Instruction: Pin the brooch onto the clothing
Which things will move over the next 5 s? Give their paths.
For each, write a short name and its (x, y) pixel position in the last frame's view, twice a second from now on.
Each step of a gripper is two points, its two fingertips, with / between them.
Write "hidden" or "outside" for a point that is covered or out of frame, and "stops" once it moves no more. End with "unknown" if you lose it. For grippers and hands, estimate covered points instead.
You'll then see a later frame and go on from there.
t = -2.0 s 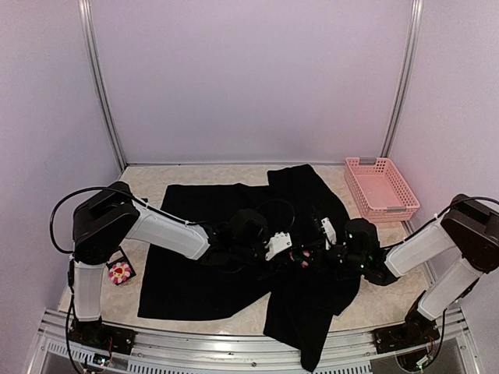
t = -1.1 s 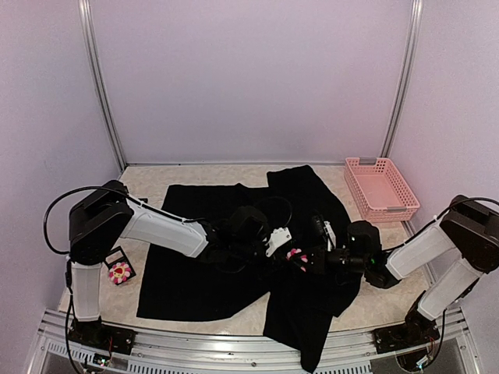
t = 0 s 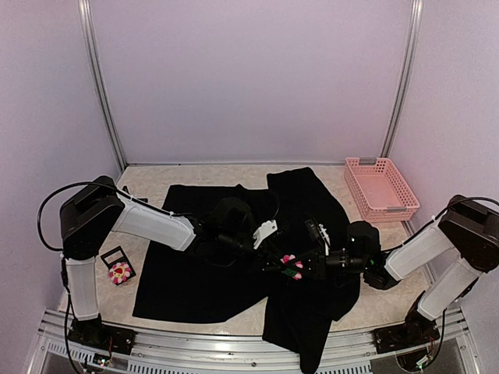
robot's left gripper: (282, 258)/(285, 268) (287, 270)/(287, 272) (288, 270)/(288, 271) (285, 273)/(286, 274) (284, 274)/(284, 275) (283, 275)/(283, 276) stops
robot's right gripper: (287, 265)/(288, 264) (287, 267)/(287, 266) (289, 265)/(292, 260) (295, 283)/(301, 276) (293, 292)/(297, 288) (292, 286)/(292, 286) (293, 282)/(299, 277) (294, 289)/(304, 275) (292, 297)/(300, 270) (280, 292)/(289, 264) (277, 285)/(287, 260)

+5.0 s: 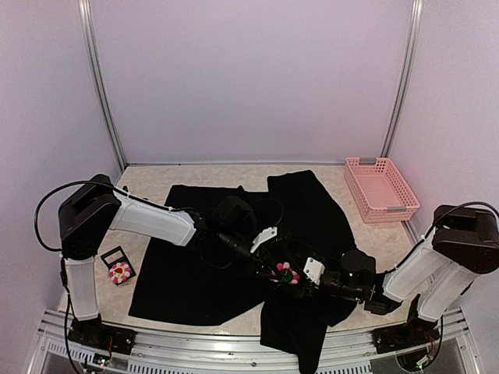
robot's right gripper: (278, 286)/(287, 261) (278, 280)/(287, 261) (282, 273)/(289, 260) (282, 268)/(286, 259) (278, 268)/(282, 261) (279, 269)/(280, 266) (281, 268)/(281, 265) (284, 269)/(286, 260) (289, 278)/(288, 259) (291, 277)/(292, 257) (302, 248)/(315, 237)

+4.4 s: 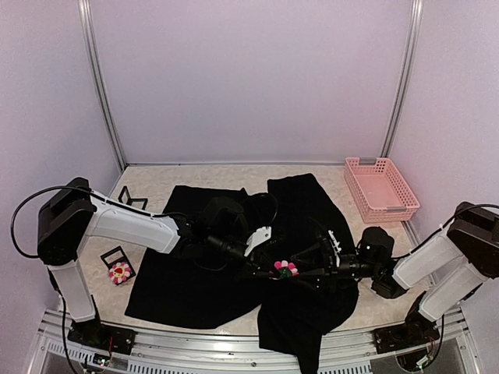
pink flower brooch: (285, 270) (281, 279) (279, 286) (285, 275) (290, 261) (290, 265) (289, 278) (288, 288) (288, 287) (290, 279) (290, 277)
black T-shirt: (251, 258) (251, 258) (251, 258) (254, 252) stops
robot's left gripper: (279, 273)/(279, 275) (276, 272)/(276, 274) (273, 287)/(270, 301) (268, 280)/(269, 297) (196, 239)/(208, 242) (186, 227)/(197, 228) (174, 215)/(185, 214) (189, 208)/(200, 209) (189, 238)/(200, 239) (181, 235)/(191, 234) (174, 193)/(187, 194)
robot's right gripper: (291, 278)/(292, 259) (300, 251)/(311, 237) (309, 247)/(324, 244) (303, 225)/(317, 224) (308, 199)/(319, 197) (308, 298)/(308, 298) (305, 335)/(305, 335) (333, 271)/(333, 271) (317, 219)/(317, 219) (327, 207)/(328, 207) (332, 169)/(356, 166)

